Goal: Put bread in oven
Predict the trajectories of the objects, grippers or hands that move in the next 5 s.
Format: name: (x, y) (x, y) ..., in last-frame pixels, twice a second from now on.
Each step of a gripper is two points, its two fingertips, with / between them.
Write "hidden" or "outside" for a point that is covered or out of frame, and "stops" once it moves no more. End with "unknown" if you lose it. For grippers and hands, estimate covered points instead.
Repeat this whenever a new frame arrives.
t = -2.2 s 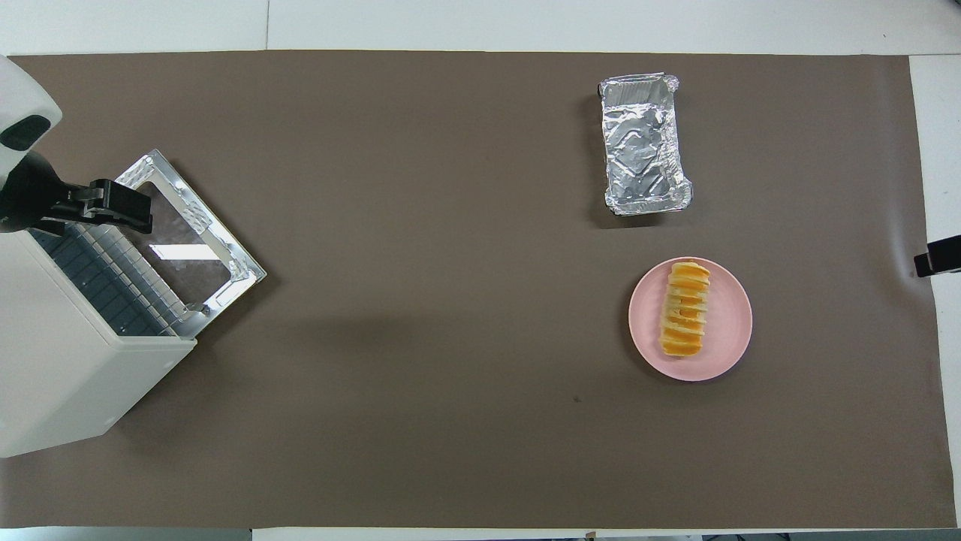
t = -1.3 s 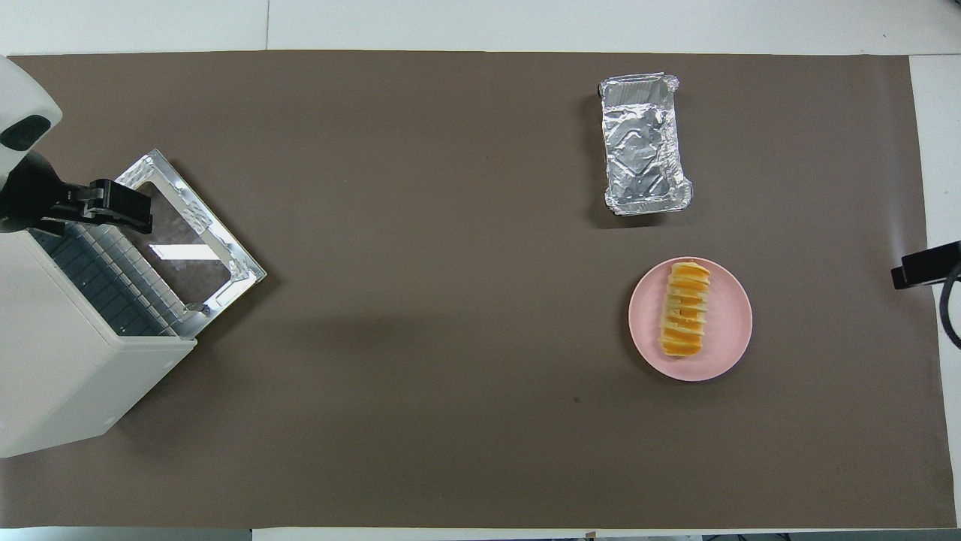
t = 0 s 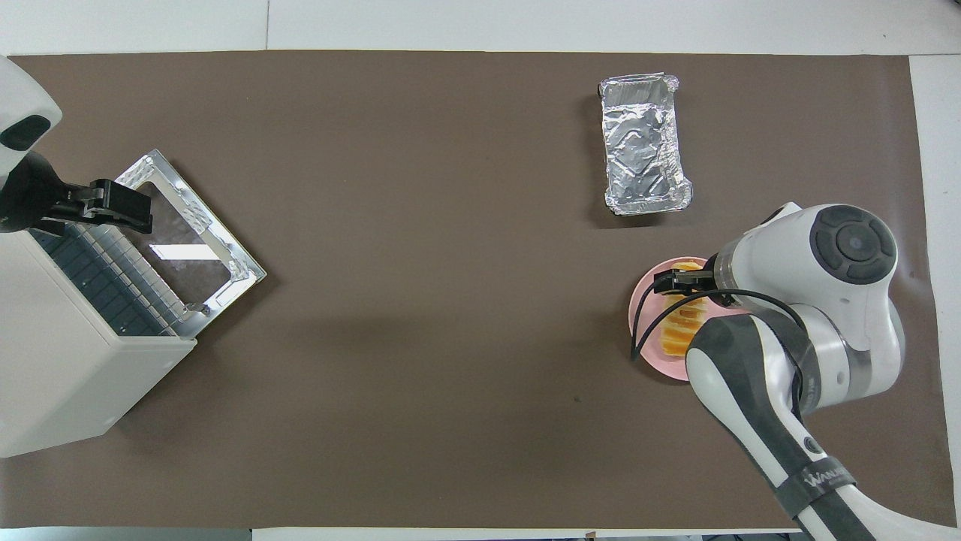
ridged golden bread: (685, 308) (685, 308) (685, 308) (683, 306) (678, 294) (692, 237) (702, 176) (669, 142) (651, 138) (639, 137) (632, 144)
robot's right gripper: (724, 288)/(665, 287) (721, 286)/(665, 283) (715, 295)/(661, 295) (702, 297)/(669, 297) (682, 287)/(673, 288) (703, 226)/(696, 226) (707, 160)/(700, 161) (671, 133)/(665, 134) (653, 128)/(647, 128) (638, 127)/(632, 127) (652, 130)/(617, 135)

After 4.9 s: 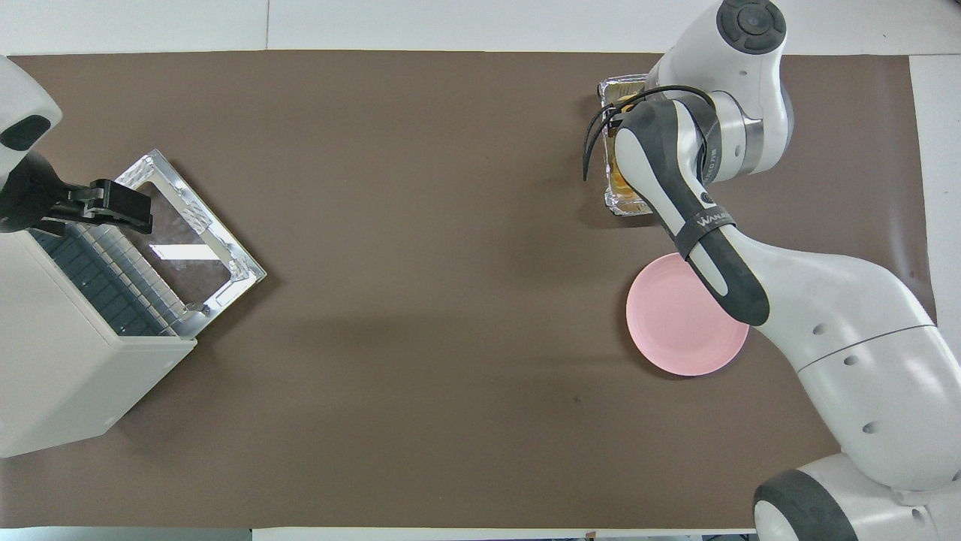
ridged golden bread: (631, 144) (634, 143) (639, 143) (646, 142) (646, 142) (637, 145) (520, 170) (434, 194) (424, 220) (434, 227) (434, 227)
aluminium foil tray: (644, 144) (644, 144) (646, 144) (652, 143) (652, 144) (641, 146) (523, 170) (434, 198) (424, 224) (431, 231) (431, 231)
robot's left gripper: (140, 224)/(56, 227) (140, 224)/(56, 227) (140, 224)/(56, 227) (142, 224)/(58, 227) (157, 226)/(74, 227) (162, 233)/(80, 235) (161, 233)/(79, 235) (158, 219)/(76, 221) (157, 218)/(75, 220) (160, 209)/(77, 211) (225, 205)/(147, 214)
robot's right gripper: (643, 130)/(617, 134) (681, 130)/(628, 137) (713, 130)/(660, 135) (701, 142)/(675, 144) (684, 142)/(683, 142) (684, 146)/(683, 146) (559, 172)/(557, 172) (472, 203)/(471, 203) (462, 227)/(461, 227) (480, 230)/(447, 226) (559, 196)/(503, 182)

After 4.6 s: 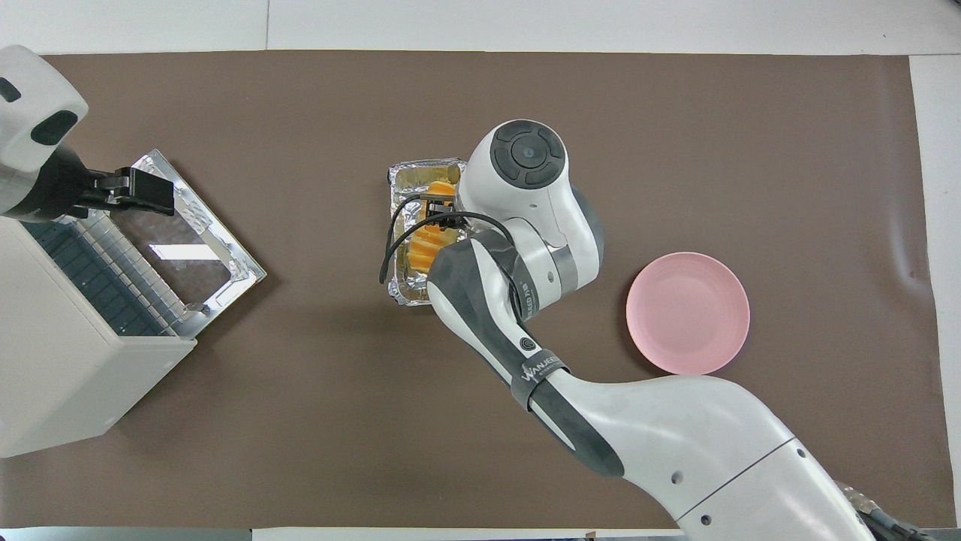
ridged golden bread: (434, 227) (434, 227) (434, 227) (434, 227) (434, 227) (434, 227) (421, 222) (384, 203) (316, 183) (231, 180) (151, 208)
aluminium foil tray: (431, 231) (431, 231) (431, 231) (431, 231) (431, 231) (431, 231) (418, 227) (381, 210) (315, 191) (231, 186) (152, 213)
robot's left gripper: (163, 206)/(81, 209) (252, 206)/(175, 216) (396, 195)/(334, 215) (471, 202)/(416, 216) (486, 218)/(438, 229) (483, 239)/(447, 246) (457, 238)/(456, 238) (416, 212)/(415, 212) (370, 189)/(368, 189) (276, 166)/(275, 166) (199, 199)/(198, 200)
robot's right gripper: (488, 230)/(446, 225) (578, 187)/(523, 171) (701, 165)/(645, 160) (808, 160)/(748, 157) (912, 176)/(844, 178) outside/(912, 213) outside/(934, 257) outside/(921, 248) outside/(916, 240) outside/(905, 247) outside/(903, 247)

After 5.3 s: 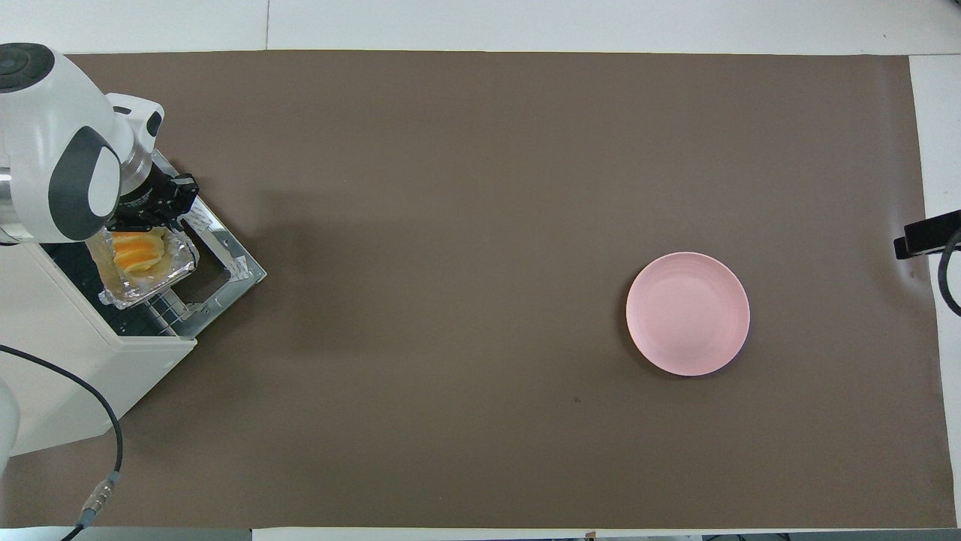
ridged golden bread: (119, 234) (92, 247) (72, 255) (71, 258) (84, 260) (94, 260) (87, 263) stops
aluminium foil tray: (120, 240) (94, 252) (75, 258) (74, 261) (89, 264) (98, 266) (89, 267) stops
robot's left gripper: (174, 225)/(173, 226) (147, 240)/(146, 240) (119, 247)/(118, 248) (124, 251)/(123, 251) (135, 248)/(134, 249) (145, 247)/(144, 248) (137, 250)/(136, 250) (124, 258)/(123, 258) (136, 252)/(111, 268) (144, 209)/(85, 246) (145, 187)/(79, 219)

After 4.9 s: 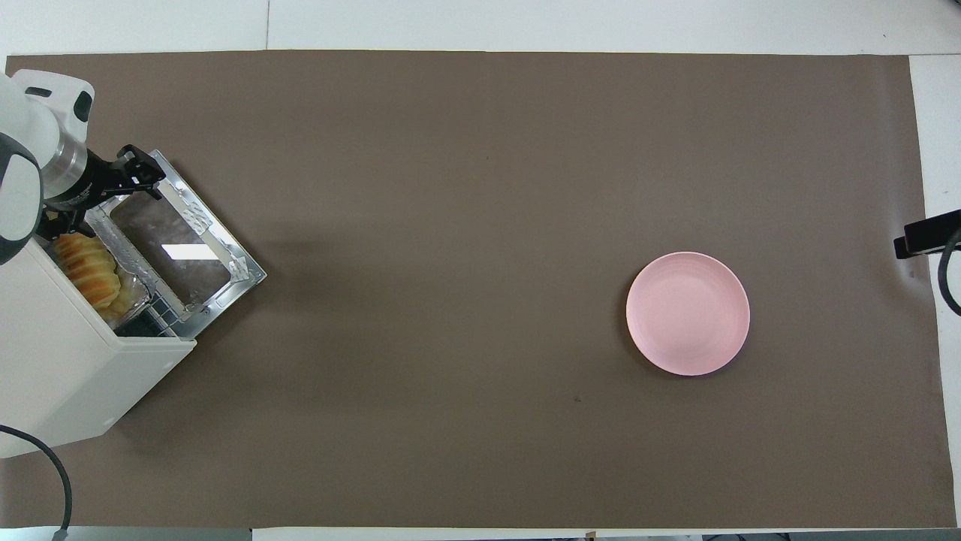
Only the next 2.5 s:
robot's left gripper: (147, 193)/(85, 229) (100, 190)/(22, 207) (110, 201)/(29, 215) (155, 228)/(73, 232) (171, 238)/(89, 240) (172, 249)/(89, 250)

